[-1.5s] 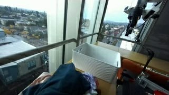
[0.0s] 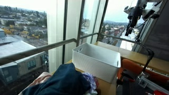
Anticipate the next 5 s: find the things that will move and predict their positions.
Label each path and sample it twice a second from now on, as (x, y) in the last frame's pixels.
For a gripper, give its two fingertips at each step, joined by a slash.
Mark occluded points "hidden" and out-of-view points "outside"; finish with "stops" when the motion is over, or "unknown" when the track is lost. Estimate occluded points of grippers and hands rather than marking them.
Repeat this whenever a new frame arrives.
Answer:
dark teal garment: (61, 82) (61, 82) (61, 82) (61, 82) (60, 83) (57, 83) (57, 74) (70, 53) (87, 35) (98, 28) (102, 36)
gripper: (127, 36)/(129, 34) (119, 39)/(122, 39) (103, 44)/(107, 48) (82, 62)/(85, 76) (72, 73)/(74, 87) (68, 75)/(68, 80) (68, 55)/(68, 56) (85, 25)/(85, 26) (103, 6)/(103, 6) outside (110, 7)/(110, 7)

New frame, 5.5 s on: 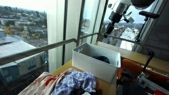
purple checkered garment: (76, 83) (76, 83) (76, 83) (75, 84) (75, 78) (75, 71) (74, 64) (86, 46) (99, 27) (104, 27) (101, 35)
off-white towel: (86, 94) (86, 94) (86, 94) (86, 94) (86, 93) (87, 91) (87, 90) (87, 89) stops
peach garment: (46, 83) (46, 83) (46, 83) (46, 83) (47, 83) (47, 82) (47, 82) (49, 81) (51, 80) stops
gripper: (105, 36)/(105, 38) (98, 42)/(99, 47) (87, 61)/(90, 73) (82, 75)/(85, 89) (79, 84)/(80, 91) (78, 72)/(78, 73) (84, 38)/(84, 39) (99, 6)/(99, 6) outside outside (106, 12)/(106, 12)

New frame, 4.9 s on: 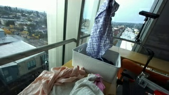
purple checkered garment: (102, 32) (98, 41) (96, 48) (96, 50) (95, 54) (95, 56) stops
gripper: (109, 4)/(108, 4) (102, 26)/(102, 26) (99, 36)/(99, 36) (99, 40)/(99, 41) (98, 40)/(98, 42) (95, 35)/(94, 38) (85, 55)/(84, 61) (81, 73)/(81, 83) (79, 85)/(79, 94) (77, 91)/(77, 93) (76, 90)/(76, 91)

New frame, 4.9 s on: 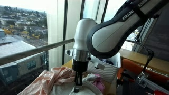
off-white towel: (86, 89) (77, 83) (72, 72) (76, 47) (89, 28) (93, 34) (92, 44) (91, 54) (90, 56) stops
gripper: (76, 91)/(76, 92) (72, 80)/(72, 80) (71, 49)/(71, 49) (83, 14)/(83, 14) outside (98, 13)/(98, 13) (95, 33)/(95, 33) (93, 41)/(93, 42) (89, 39)/(89, 42) (81, 60)/(82, 68) (81, 73)/(83, 83)

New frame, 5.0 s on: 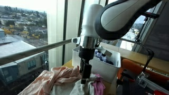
off-white towel: (76, 87) (76, 87) (76, 87) (76, 88) (75, 79) (75, 66) (77, 49) (85, 29) (93, 15) (96, 19) (95, 34)
pink garment: (98, 85) (98, 85) (98, 86) (98, 86) (94, 82) (87, 76) (83, 66) (89, 49) (94, 34) (98, 35) (100, 46)
gripper: (81, 73)/(83, 83) (82, 80)/(84, 91) (83, 88)/outside (83, 90)/(83, 92) (81, 88)/(81, 89) (79, 65)/(79, 66) (84, 30)/(84, 31) (91, 14)/(91, 14) outside (102, 3)/(102, 3) (98, 25)/(98, 25)

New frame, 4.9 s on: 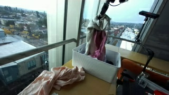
off-white towel: (96, 32) (95, 40) (95, 48) (95, 54) (95, 56) stops
pink garment: (100, 45) (99, 51) (99, 56) (102, 59) (103, 61) (103, 61) (103, 61) (103, 61) hidden hidden hidden
gripper: (99, 20)/(99, 20) (97, 35)/(97, 35) (96, 43)/(96, 43) (96, 56)/(96, 57) (97, 62)/(97, 63) (94, 53)/(94, 56) (89, 45)/(90, 50) (87, 72)/(92, 85) (92, 90)/outside outside outside

